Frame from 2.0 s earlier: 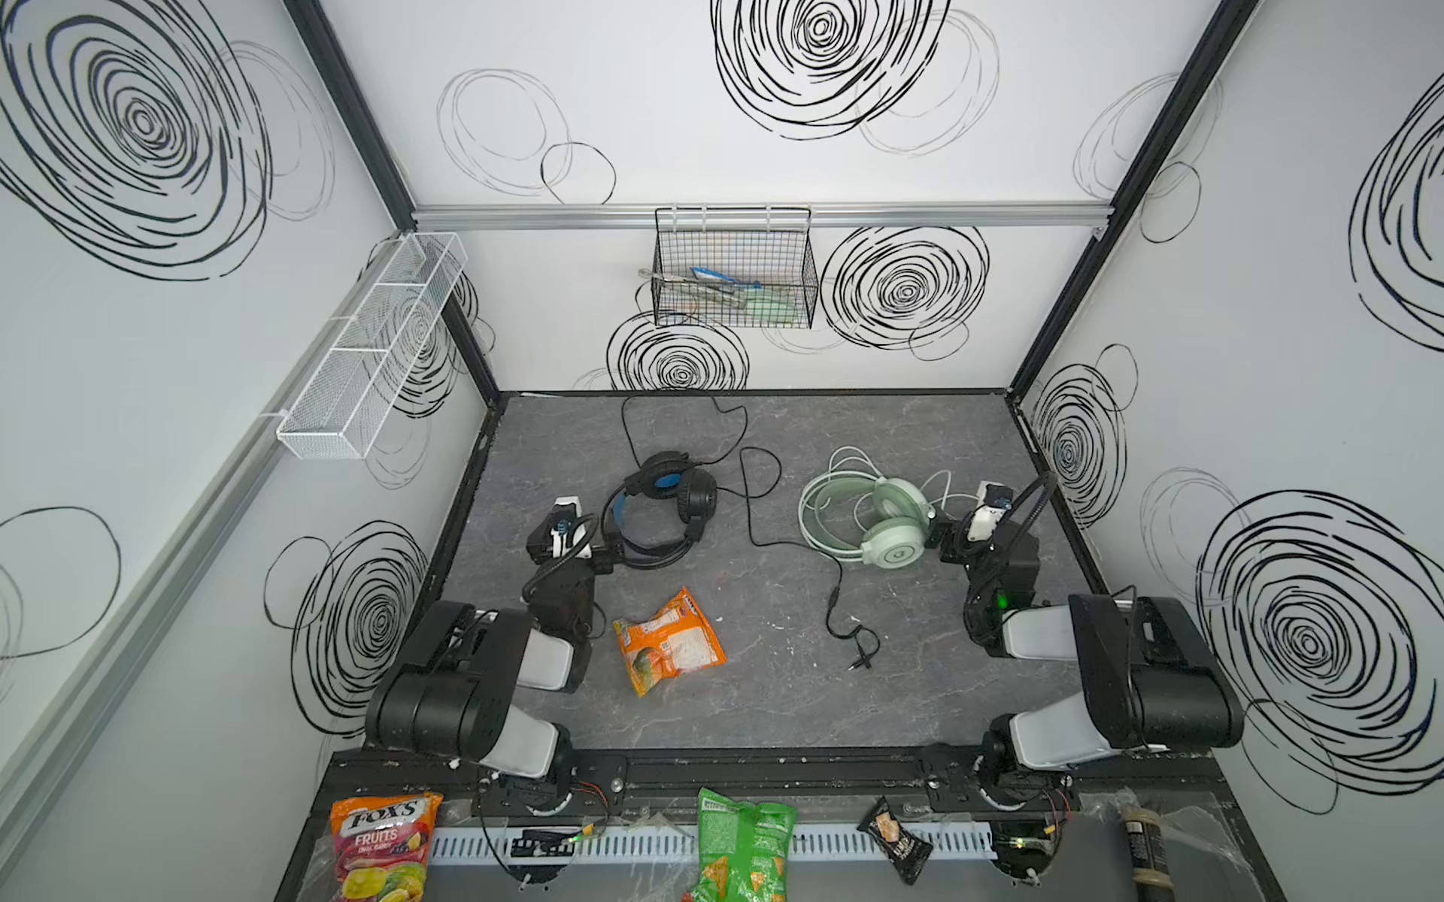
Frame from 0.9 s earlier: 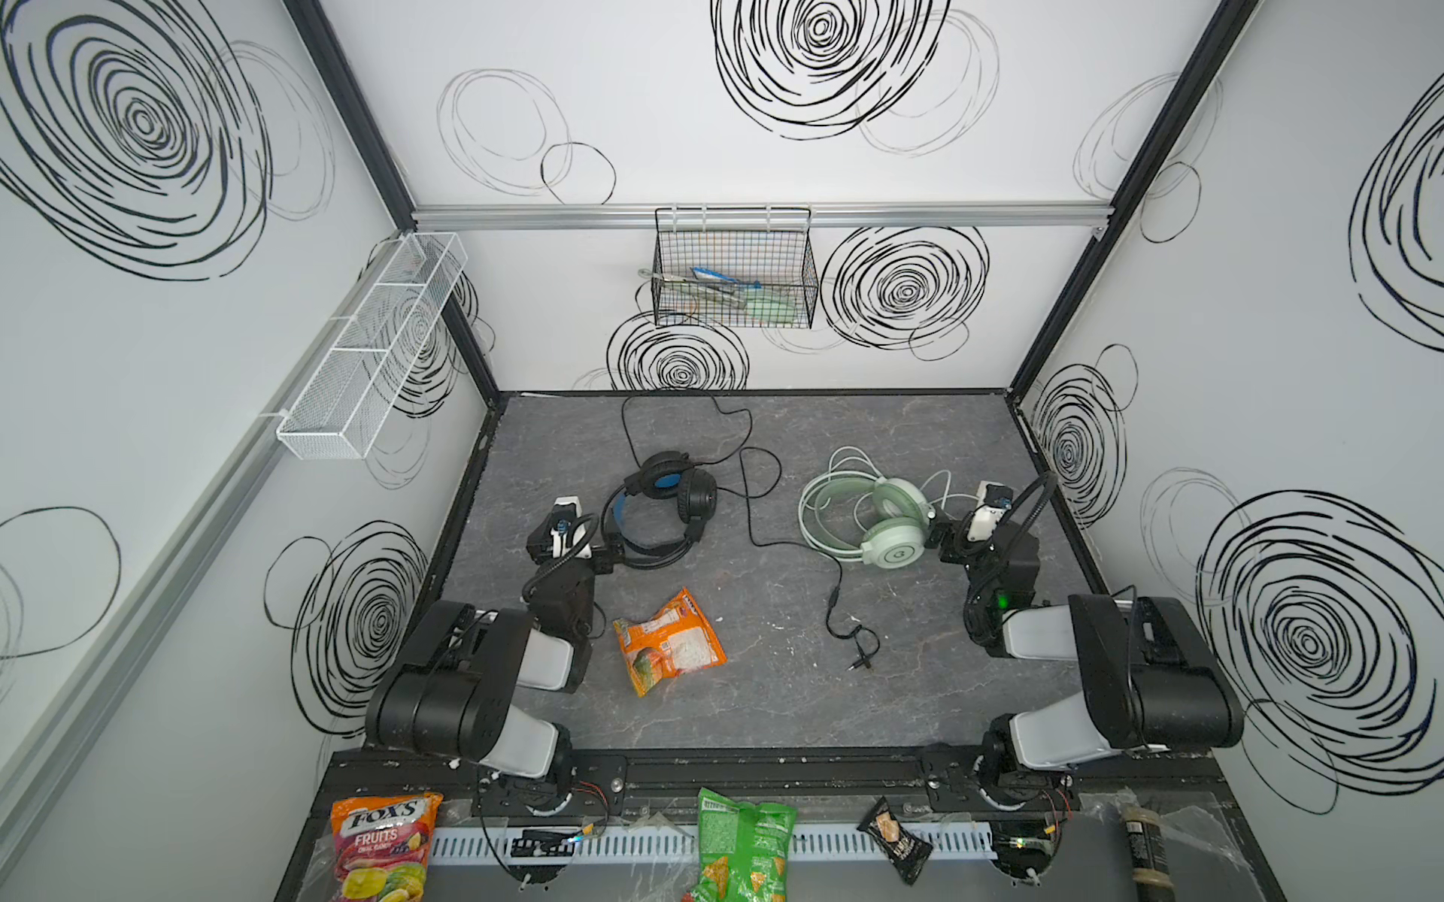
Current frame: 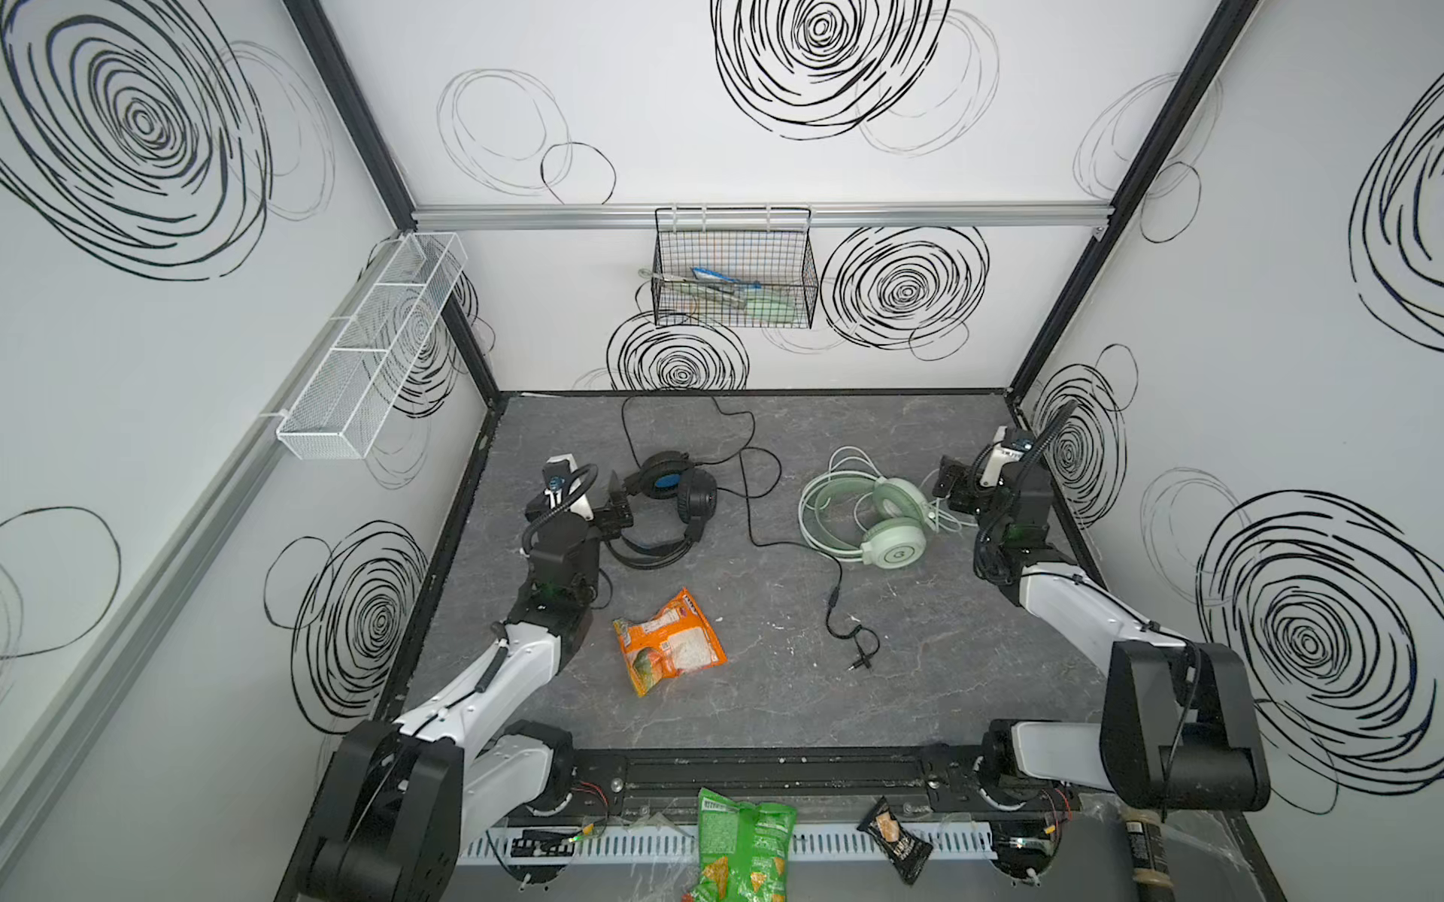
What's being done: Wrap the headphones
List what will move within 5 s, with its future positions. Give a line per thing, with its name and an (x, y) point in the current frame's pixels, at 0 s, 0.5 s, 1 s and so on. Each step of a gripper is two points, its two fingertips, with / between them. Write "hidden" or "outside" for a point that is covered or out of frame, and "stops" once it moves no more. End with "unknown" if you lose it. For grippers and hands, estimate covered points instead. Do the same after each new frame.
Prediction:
black and blue wired headphones: (666, 505) (666, 505) (666, 505) (666, 505) (666, 505) (668, 506) (671, 507) (672, 506) (669, 498) (666, 489) (699, 479)
robot's left gripper: (559, 487)/(615, 477) (612, 489)/(665, 480) (590, 532)/(638, 512) (597, 556)/(641, 529) (613, 563)/(654, 538) (617, 565)/(648, 545) (618, 559)/(636, 548) (618, 549)/(627, 544) (613, 527)/(616, 525) (601, 495)/(603, 495) (627, 452)/(630, 452)
robot's right gripper: (944, 456)/(997, 467) (865, 496)/(914, 491) (826, 492)/(875, 474) (800, 507)/(846, 482) (792, 508)/(836, 481) (794, 503)/(838, 475) (803, 499)/(849, 471) (806, 500)/(853, 472) (809, 499)/(856, 472) stops

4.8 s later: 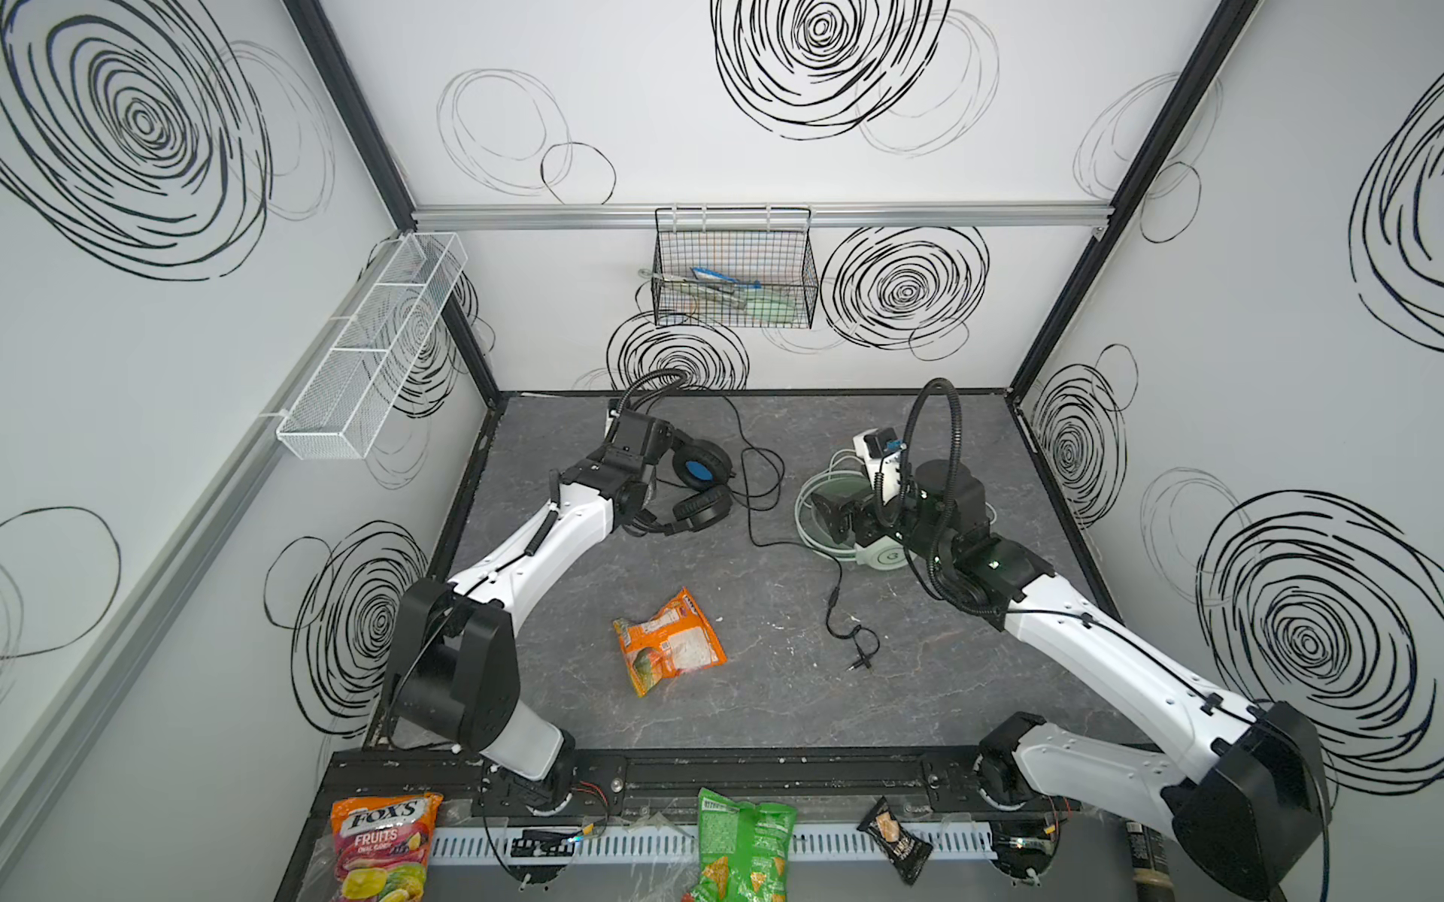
black and blue wired headphones: (679, 480) (730, 477) (767, 495) (783, 502) (766, 507) (736, 469) (754, 449) (763, 428) (765, 412) (765, 395) (759, 380)
robot's left gripper: (615, 472)/(618, 472) (661, 436)/(664, 437) (728, 431)/(731, 433) (760, 420)/(761, 423) (734, 441)/(735, 444) (671, 399)/(673, 401) (669, 383)/(672, 385) (670, 362)/(673, 364) (662, 339)/(666, 341) (655, 336)/(658, 337) (638, 325)/(642, 326)
robot's right gripper: (813, 495)/(860, 468) (823, 496)/(867, 461) (842, 517)/(881, 468) (845, 532)/(882, 474) (834, 544)/(865, 482) (818, 565)/(844, 505) (803, 567)/(825, 514) (789, 568)/(802, 528) (789, 559)/(799, 530) (779, 551)/(789, 527) (775, 547)/(782, 529)

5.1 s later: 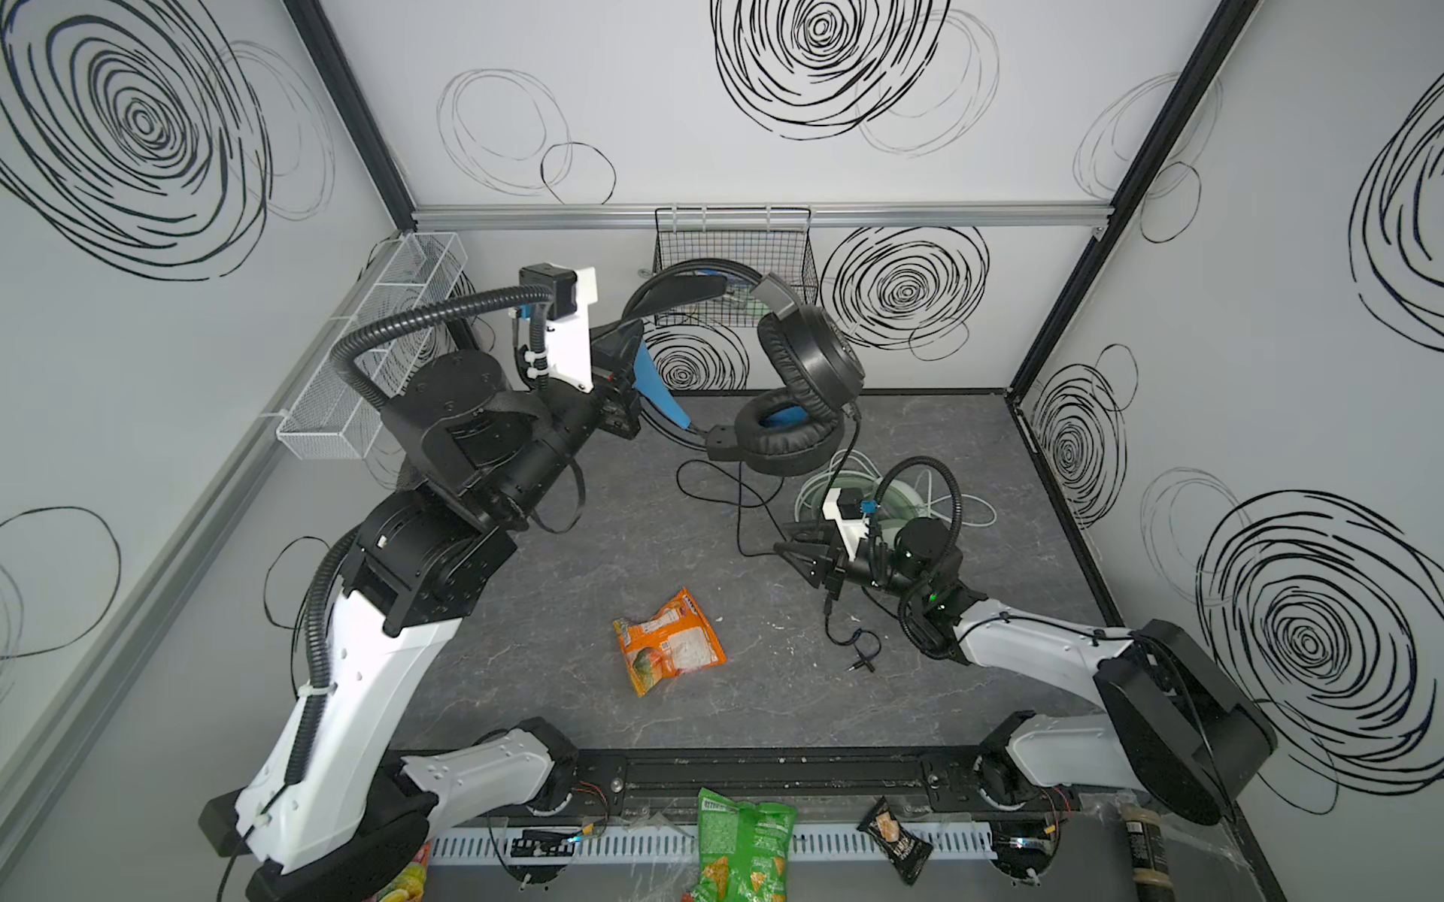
black and blue wired headphones: (758, 377) (745, 372) (706, 406) (695, 457) (723, 535) (749, 604) (766, 644) (782, 652) (799, 645) (808, 616) (821, 577)
robot's left gripper: (637, 324)/(641, 326) (623, 326)/(627, 327) (596, 364)/(600, 364) (594, 419)/(597, 420) (661, 467)/(664, 468) (697, 522)/(699, 524) (717, 552)/(718, 555) (728, 548)/(729, 551) (736, 530)/(737, 532) (737, 497)/(738, 500) (737, 466)/(738, 468)
robot's right gripper: (774, 547)/(781, 529) (782, 537)/(782, 536) (851, 497)/(852, 496) (855, 477)/(856, 476) (800, 488)/(801, 486) (786, 485)/(787, 484) (794, 478)/(797, 474) (802, 486)/(807, 481) (797, 505)/(810, 489) (784, 522)/(804, 491) (780, 529)/(798, 500)

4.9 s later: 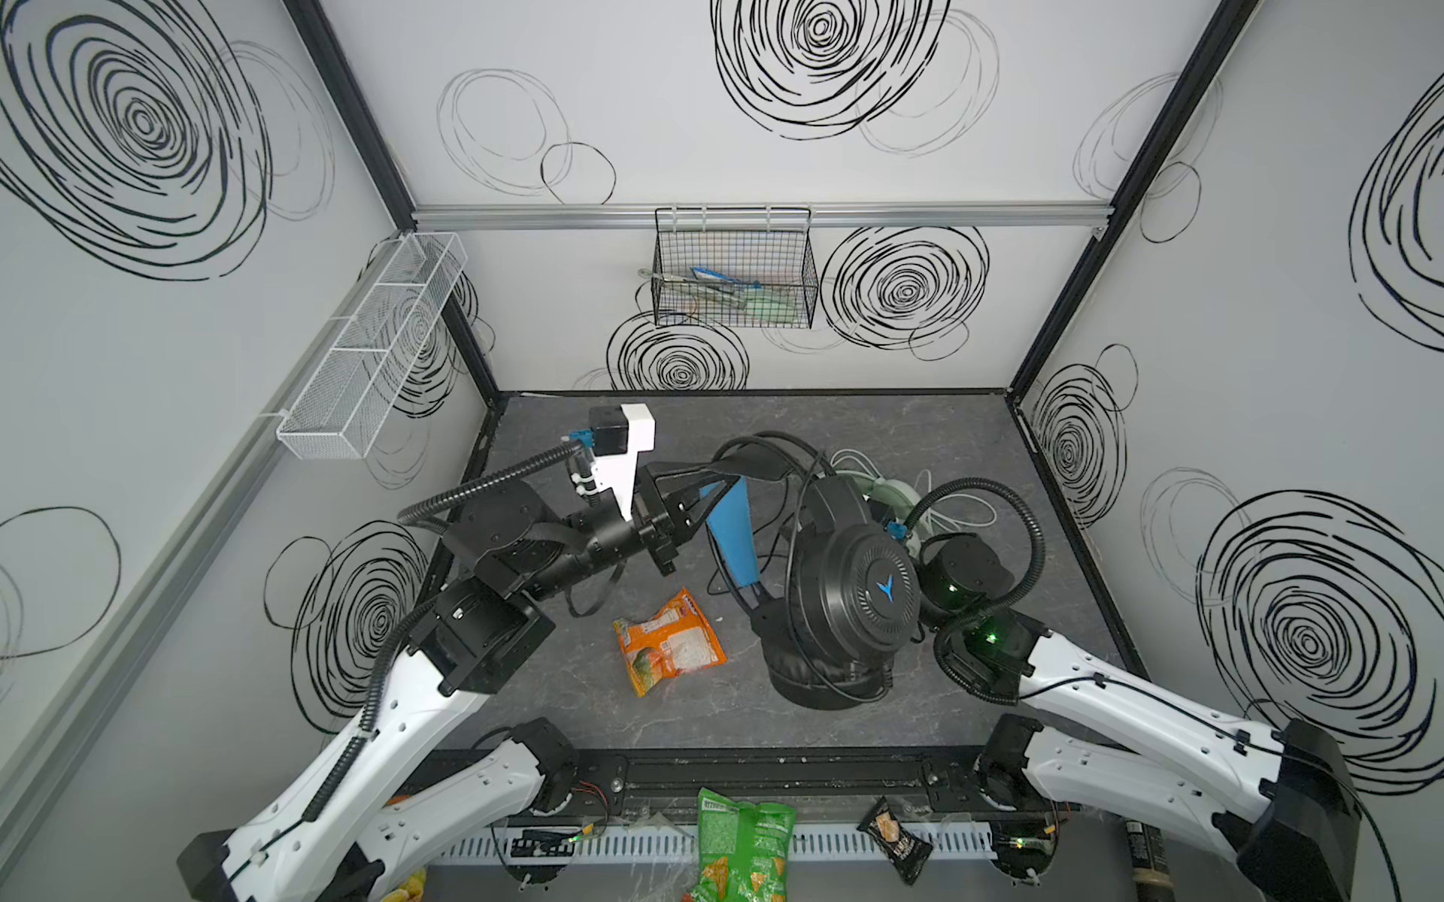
black and blue wired headphones: (821, 580) (821, 563) (819, 549) (807, 513) (775, 437) (720, 407) (696, 421) (686, 439) (701, 464) (718, 489) (724, 513)
robot's left gripper: (736, 470)/(738, 472) (736, 454)/(738, 456) (732, 447)/(734, 449) (720, 431)/(722, 433) (679, 407)/(681, 407) (618, 402)/(620, 402) (591, 421)/(594, 420) (583, 433)/(586, 433) (608, 441)/(611, 442) (645, 456)/(647, 457) (655, 471)/(658, 472)
robot's right gripper: (781, 528)/(800, 499) (765, 527)/(787, 494) (747, 531)/(762, 506) (745, 528)/(746, 525) (733, 555)/(734, 553) (721, 581)/(722, 579) (706, 591)/(707, 590) (703, 593)/(704, 592) (709, 584)/(709, 583) (723, 576)/(724, 575) (740, 572)/(740, 571)

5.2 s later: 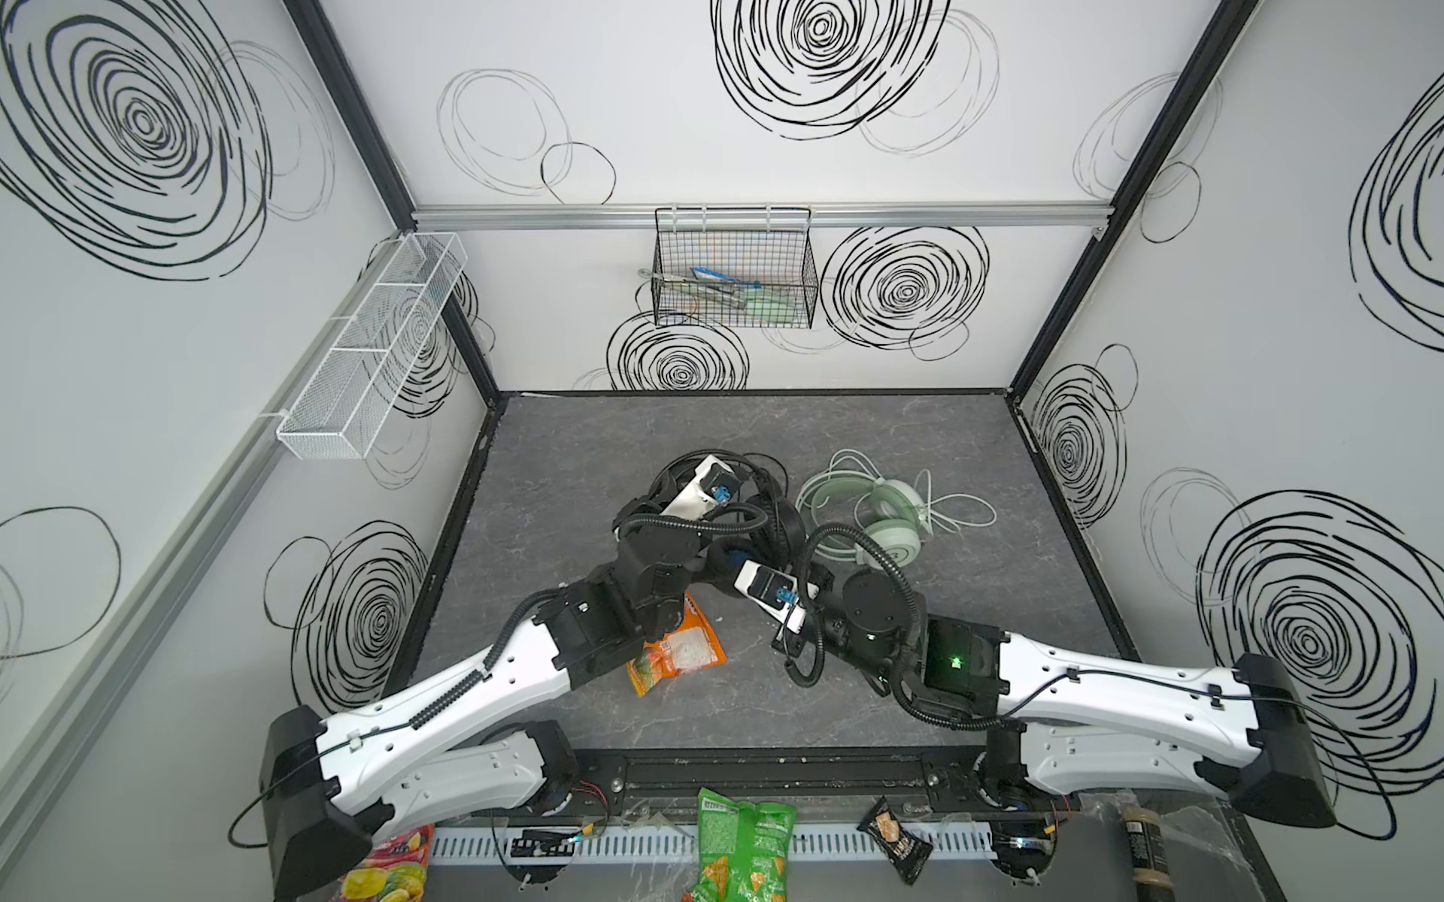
black and blue wired headphones: (726, 521) (726, 528) (722, 525) (723, 549) (730, 572) (744, 592) (758, 607) (784, 616) (806, 607) (823, 583) (839, 592)
robot's left gripper: (668, 475)/(670, 476) (670, 480)/(672, 482) (668, 478)/(670, 480) (684, 487)/(686, 489) (689, 520)/(691, 522) (698, 528)/(700, 531) (700, 530)/(702, 533) (722, 523)/(724, 526) (729, 507)/(731, 509) (732, 482)/(734, 484) (749, 481)/(751, 484)
robot's right gripper: (736, 576)/(737, 575) (734, 575)/(735, 574) (766, 570)/(766, 568) (782, 556)/(784, 554) (833, 519)/(839, 513) (859, 502)/(861, 501) (852, 498)/(857, 494) (834, 511)/(845, 500) (815, 531)/(826, 514) (811, 540)/(823, 521) (823, 515)/(824, 514)

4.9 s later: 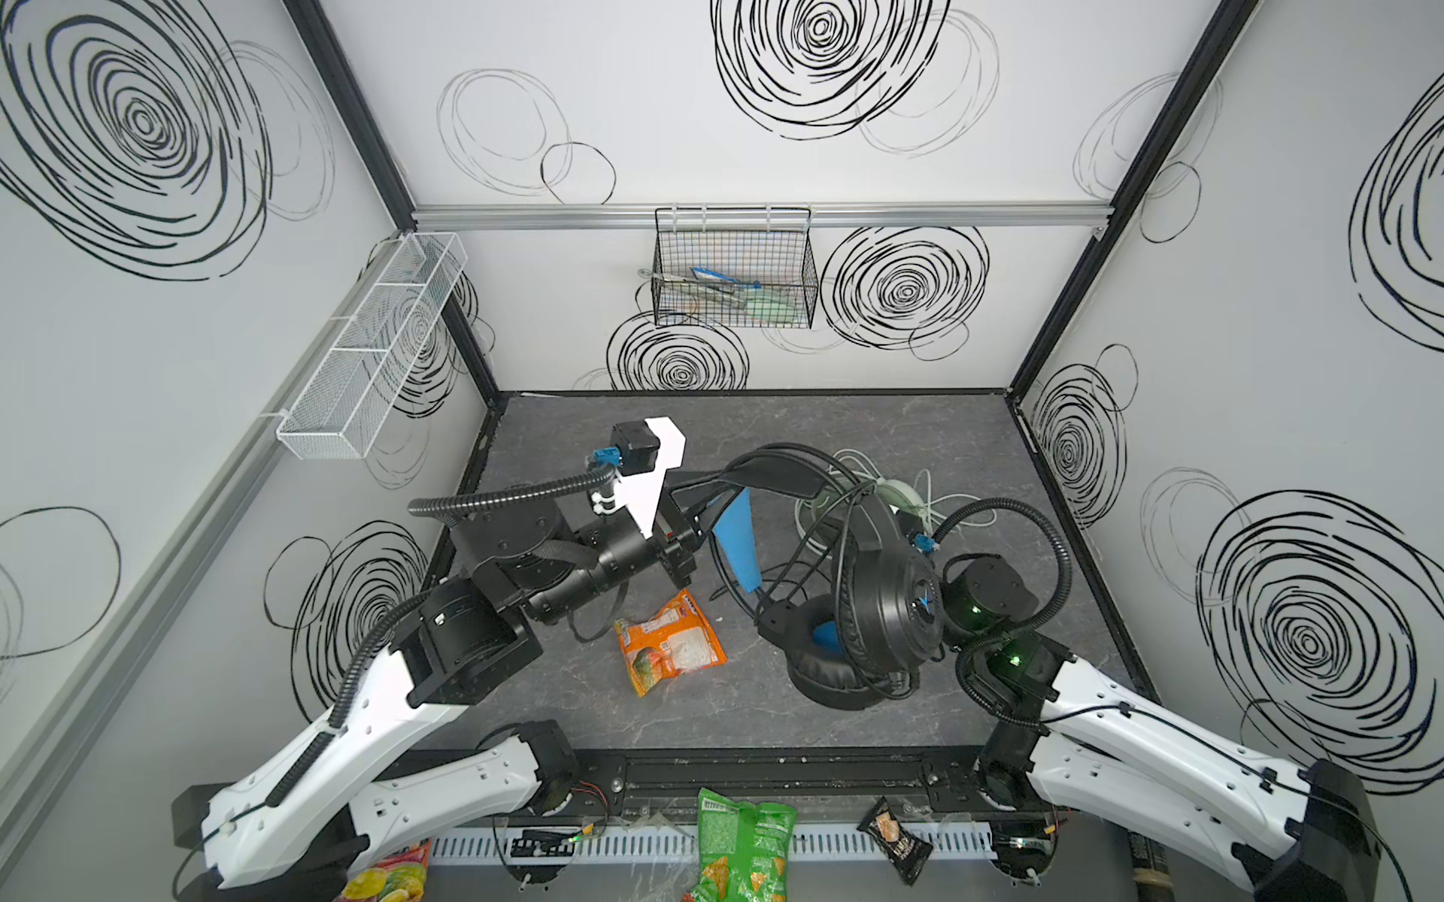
black and blue wired headphones: (837, 586) (849, 597) (856, 530) (835, 438) (793, 374) (768, 384) (747, 412) (726, 441) (719, 502) (736, 554) (754, 582)
robot's left gripper: (744, 477)/(746, 480) (755, 487)/(757, 489) (751, 429)/(753, 432) (719, 373)/(721, 374) (678, 355)/(680, 355) (630, 344)/(633, 343) (615, 369)/(619, 369) (637, 400)/(640, 401) (663, 454)/(665, 456) (693, 495)/(695, 498) (697, 501)/(699, 503)
robot's right gripper: (817, 524)/(821, 518) (814, 504)/(818, 500) (793, 523)/(805, 506) (790, 524)/(798, 513) (772, 537)/(772, 536) (747, 560)/(748, 559) (740, 562)/(740, 560) (754, 543)/(755, 541) (766, 546)/(769, 542) (788, 522)/(792, 517) (824, 498)/(828, 493)

